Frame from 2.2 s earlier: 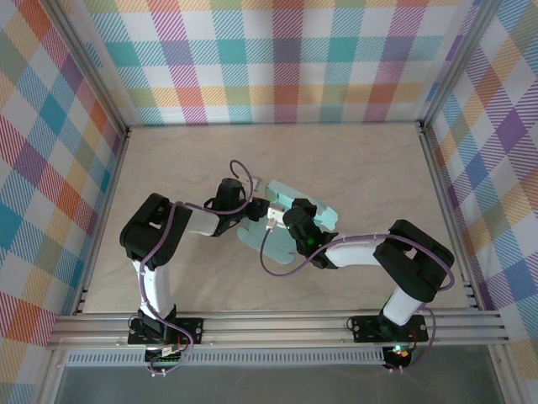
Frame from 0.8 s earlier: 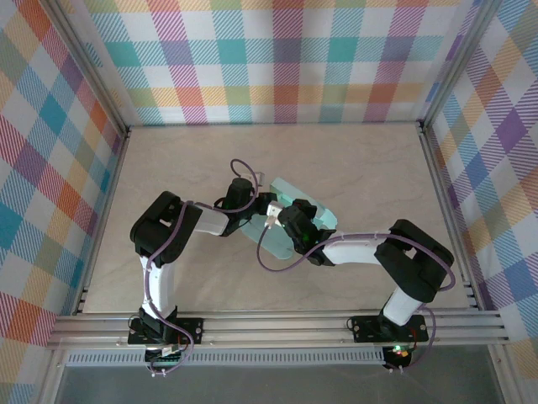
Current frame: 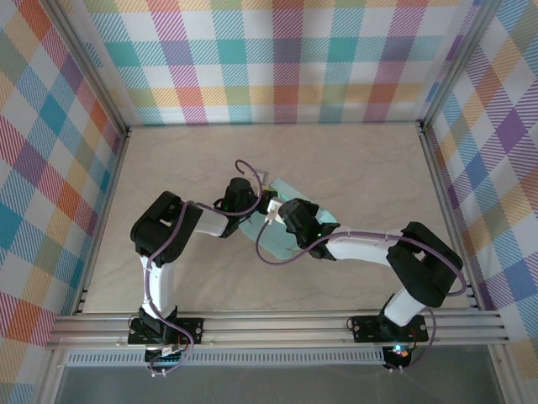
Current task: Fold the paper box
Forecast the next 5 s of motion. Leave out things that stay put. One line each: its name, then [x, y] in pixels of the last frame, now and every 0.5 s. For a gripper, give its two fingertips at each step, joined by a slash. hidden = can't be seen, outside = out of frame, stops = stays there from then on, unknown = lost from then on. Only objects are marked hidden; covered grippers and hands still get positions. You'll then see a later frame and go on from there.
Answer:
mint green paper box: [288, 219] [288, 218] [296, 213] [307, 207] [301, 213] [269, 220] [249, 224] [252, 225] stops
robot's left gripper: [274, 192]/[278, 193] [277, 191]/[279, 191] [278, 191]/[279, 191] [286, 189]/[287, 189] [284, 190]/[285, 190] [262, 187]/[262, 188] [254, 200]/[254, 200] [258, 202]/[258, 203] [260, 202]/[260, 202] [260, 200]/[261, 201] [262, 196]/[263, 202]
robot's right gripper: [297, 205]/[297, 205] [296, 204]/[296, 204] [293, 205]/[295, 200] [289, 211]/[303, 193] [321, 170]/[346, 161] [329, 178]/[350, 180] [325, 186]/[344, 189] [324, 193]/[342, 196] stops

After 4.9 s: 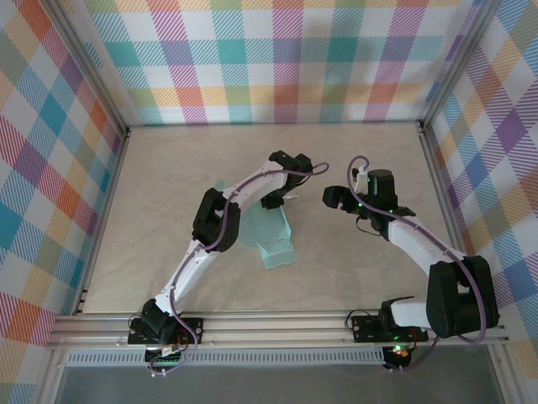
mint green paper box: [254, 225] [254, 225] [254, 225] [254, 225] [254, 225] [254, 225] [254, 225] [250, 219] [267, 194] [298, 190] [316, 188]
robot's left gripper: [261, 197]/[262, 202] [262, 196]/[265, 204] [261, 184]/[266, 199] [241, 158]/[264, 179] [184, 180]/[216, 183] [184, 189]/[215, 190] [185, 189]/[215, 191] [185, 189]/[215, 191] [197, 184]/[226, 184] [252, 189]/[275, 206] [253, 199]/[278, 198]
robot's right gripper: [325, 193]/[343, 197] [325, 194]/[343, 198] [326, 193]/[344, 197] [315, 181]/[332, 175] [278, 188]/[282, 170] [267, 201]/[267, 190] [262, 202]/[262, 196] [262, 198]/[262, 197] [291, 185]/[291, 185] [327, 202]/[328, 202] [340, 211]/[341, 211]

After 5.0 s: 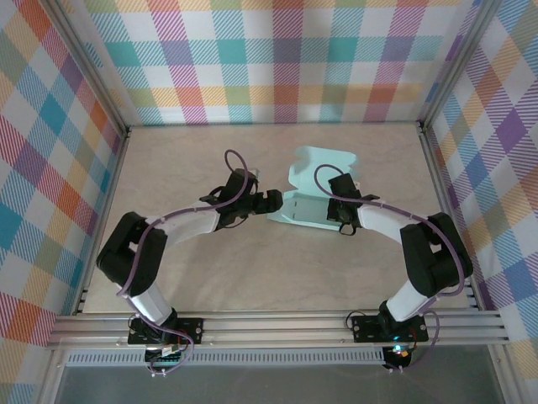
mint green paper box: [317, 188] [314, 187] [312, 187] [310, 188] [309, 187] [309, 188] [309, 188] [311, 186] [311, 185] [309, 186] [305, 188]
robot's left gripper: [254, 202]/[278, 198] [278, 190]/[290, 189] [281, 190]/[290, 192] [284, 192]/[290, 193] [284, 196]/[291, 195] [290, 197]/[298, 193] [292, 196]/[300, 191] [292, 199]/[298, 195] [294, 197]/[301, 190] [295, 195]/[299, 190] [284, 196]/[294, 188]
robot's right gripper: [340, 211]/[341, 211] [337, 209]/[338, 210] [332, 207]/[333, 207] [333, 211]/[334, 211] [332, 211]/[333, 211] [332, 211]/[333, 211] [334, 211]/[335, 211] [331, 210]/[332, 210] stops

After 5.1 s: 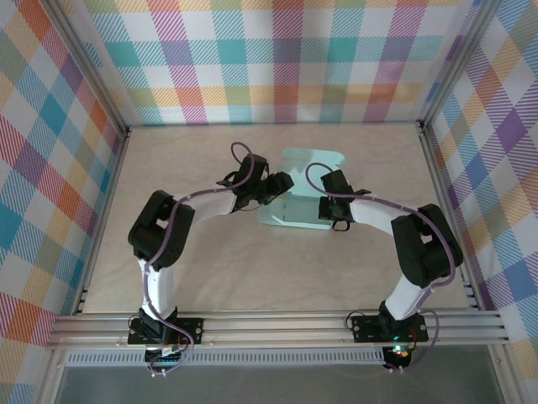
robot's left gripper: [279, 192]/[291, 184] [264, 210]/[279, 199] [281, 215]/[291, 207] [287, 217]/[298, 211] [251, 197]/[266, 191] [234, 203]/[242, 193] [263, 193]/[268, 188] [278, 201]/[282, 198] [283, 209]/[287, 206] stops
robot's right gripper: [329, 210]/[330, 211] [327, 210]/[328, 210] [326, 209]/[327, 210] [326, 209]/[327, 209] [325, 209]/[326, 209] [323, 198]/[324, 198] [325, 201]/[326, 202] [328, 209]/[329, 209] stops

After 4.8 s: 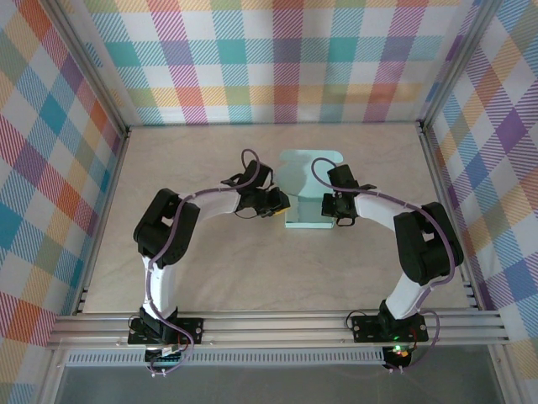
robot's left gripper: [285, 210]/[289, 208] [282, 212]/[286, 211] [282, 214]/[286, 214] [281, 214]/[284, 214] [278, 212]/[280, 212] [277, 213]/[279, 214] [270, 215]/[283, 217] [259, 205]/[275, 206] [236, 200]/[252, 198] stops

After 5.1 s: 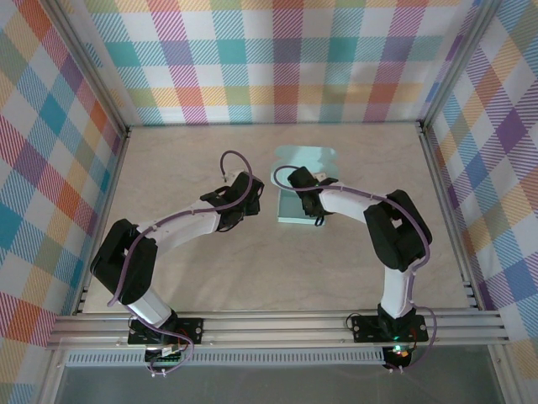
mint green paper box: [303, 184] [303, 184] [303, 184] [303, 184] [302, 185] [300, 189] [297, 195] [295, 198] stops
robot's left gripper: [234, 201]/[250, 199] [231, 186]/[260, 183] [247, 155]/[272, 159] [263, 156]/[280, 162] [267, 156]/[280, 163] [267, 161]/[279, 167] [261, 167]/[270, 173] [257, 174]/[263, 179] [259, 177]/[264, 181] [263, 181]/[267, 184] [265, 184]/[265, 184]
robot's right gripper: [319, 206]/[327, 205] [317, 195]/[335, 193] [321, 173]/[342, 168] [334, 166]/[348, 161] [326, 165]/[331, 162] [326, 170]/[326, 170] [318, 173]/[318, 173] stops

